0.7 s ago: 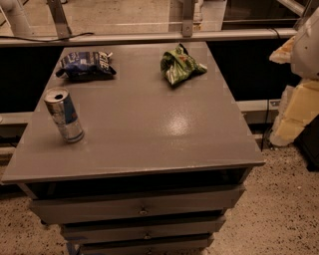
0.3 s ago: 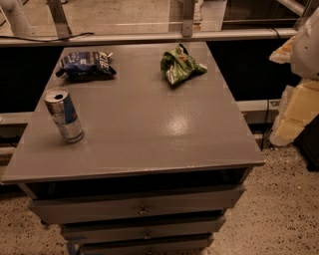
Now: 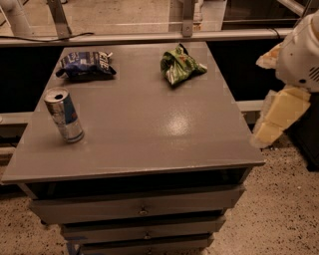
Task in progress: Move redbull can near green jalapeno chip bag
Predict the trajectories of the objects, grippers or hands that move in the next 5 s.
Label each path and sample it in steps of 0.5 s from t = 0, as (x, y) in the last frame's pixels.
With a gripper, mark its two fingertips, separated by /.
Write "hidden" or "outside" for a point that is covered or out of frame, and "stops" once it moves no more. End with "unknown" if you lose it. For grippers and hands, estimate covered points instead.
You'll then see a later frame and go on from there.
Red Bull can: (64, 115) (64, 115) (64, 115) (64, 115) (64, 115) (64, 115) (64, 115) (64, 115) (64, 111) (74, 104) (99, 92)
robot gripper with yellow fingers: (256, 142)/(258, 63) (196, 140)/(209, 72) (153, 132)/(177, 72) (132, 124)/(161, 69) (116, 127)/(147, 71) (90, 129)/(122, 73) (68, 130)/(100, 76) (50, 131)/(82, 83) (47, 124)/(72, 92) (58, 113)/(78, 94) (83, 99)/(104, 81)

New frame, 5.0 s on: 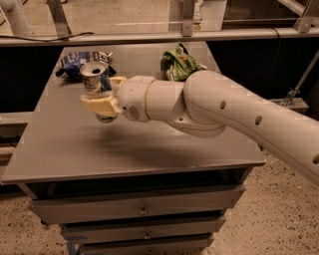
Red Bull can: (99, 92) (122, 87) (145, 82) (170, 73) (190, 60) (197, 62) (199, 64) (197, 65) stops
robot gripper with yellow fingers: (83, 99)/(104, 81) (107, 94)/(127, 76) (131, 89)/(150, 71) (156, 79)/(176, 63) (176, 65)/(195, 51) (183, 66)/(202, 54) (185, 66)/(204, 55) (184, 67)/(202, 57) (182, 68)/(203, 58) (175, 74)/(206, 56) (179, 81)/(219, 54)

